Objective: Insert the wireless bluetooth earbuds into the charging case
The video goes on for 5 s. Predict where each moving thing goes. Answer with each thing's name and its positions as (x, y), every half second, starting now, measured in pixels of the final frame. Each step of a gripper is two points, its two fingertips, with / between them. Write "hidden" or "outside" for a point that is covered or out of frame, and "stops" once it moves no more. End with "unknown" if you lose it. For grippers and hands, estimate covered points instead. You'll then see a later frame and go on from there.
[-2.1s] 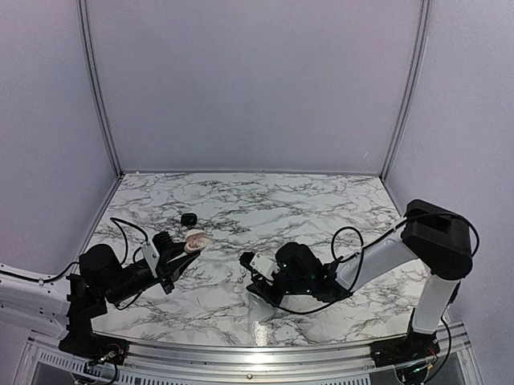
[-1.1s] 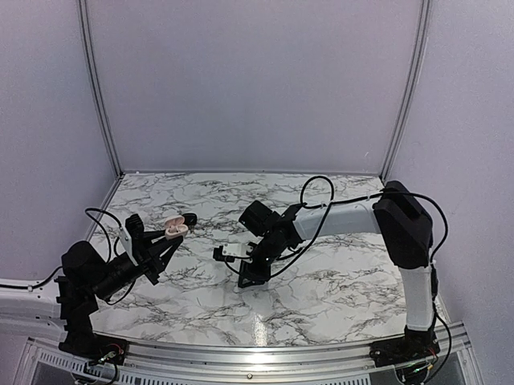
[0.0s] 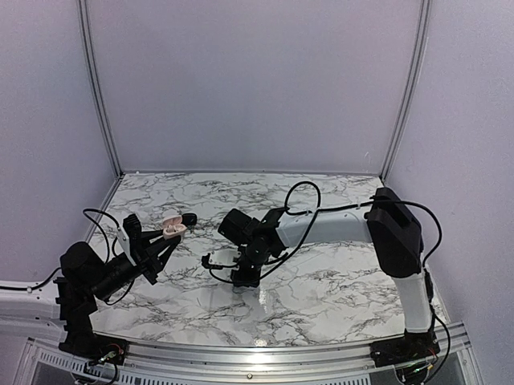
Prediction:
white earbud: (238, 289) hidden hidden hidden hidden hidden (234, 188) (204, 200) (185, 216) (176, 223) (171, 217)
robot's right gripper: (238, 286)/(239, 281) (277, 305)/(278, 300) (278, 311)/(281, 303) (280, 309)/(282, 302) (280, 307)/(282, 302) (268, 294)/(269, 289) (242, 210)/(245, 205) (200, 200)/(202, 193) (180, 224)/(182, 216) (173, 232)/(174, 224) (168, 222)/(170, 214)

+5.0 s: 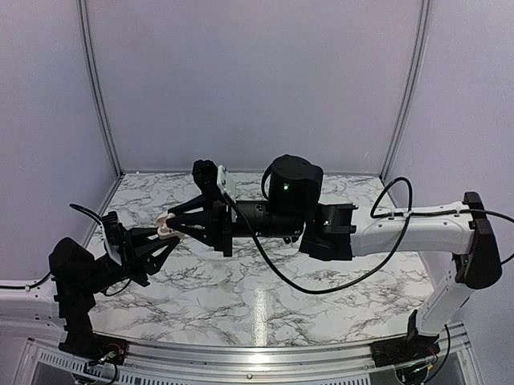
robot's left gripper: (174, 229)/(177, 239) (174, 228)/(177, 238) (172, 226)/(175, 236) (170, 223)/(174, 233) (168, 220)/(172, 228) (171, 222)/(175, 231) (173, 226)/(177, 235) stops
robot's right gripper: (168, 222)/(169, 214) (166, 223)/(168, 216) (166, 221)/(168, 214) (168, 222)/(170, 215) (166, 219)/(168, 213) (168, 222)/(171, 215) (171, 225)/(174, 216) (174, 229)/(179, 214) (183, 224)/(191, 205) (185, 227)/(192, 207) (188, 223)/(196, 205)

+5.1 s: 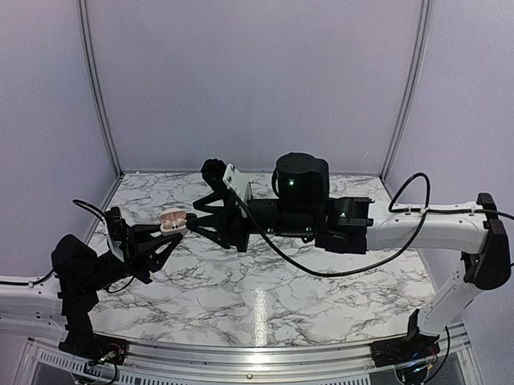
pink charging case: (173, 222) (178, 223) (182, 223) (186, 224) (190, 224) (195, 219) (193, 214) (187, 223) (190, 227) (193, 229) (194, 230)
white earbud: (179, 223) (184, 223) (188, 224) (191, 224) hidden hidden hidden hidden hidden hidden hidden
robot's left gripper: (177, 226)/(180, 236) (184, 229)/(186, 239) (187, 228)/(189, 238) (190, 224)/(192, 233) (193, 224)/(195, 232) (197, 221)/(200, 227) (191, 213)/(197, 214) (184, 230)/(190, 228) (188, 233)/(194, 231) (190, 234)/(196, 232) (176, 235)/(199, 226)
robot's right gripper: (188, 224)/(195, 206) (191, 243)/(195, 216) (189, 245)/(190, 221) (191, 242)/(192, 216) (193, 241)/(195, 218) (197, 244)/(202, 214) (225, 250)/(230, 213) (229, 250)/(235, 214) (229, 251)/(236, 214) (229, 249)/(237, 212) (232, 245)/(242, 208)

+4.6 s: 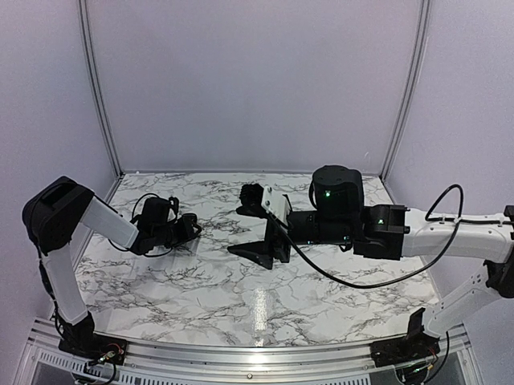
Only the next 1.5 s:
robot's left gripper: (189, 234)/(199, 229) (166, 234)/(192, 225) (137, 186)/(167, 179) (133, 212)/(162, 206)
robot's right gripper: (229, 249)/(238, 212) (240, 242)/(252, 205) (301, 191)/(322, 178) (329, 210)/(352, 208)

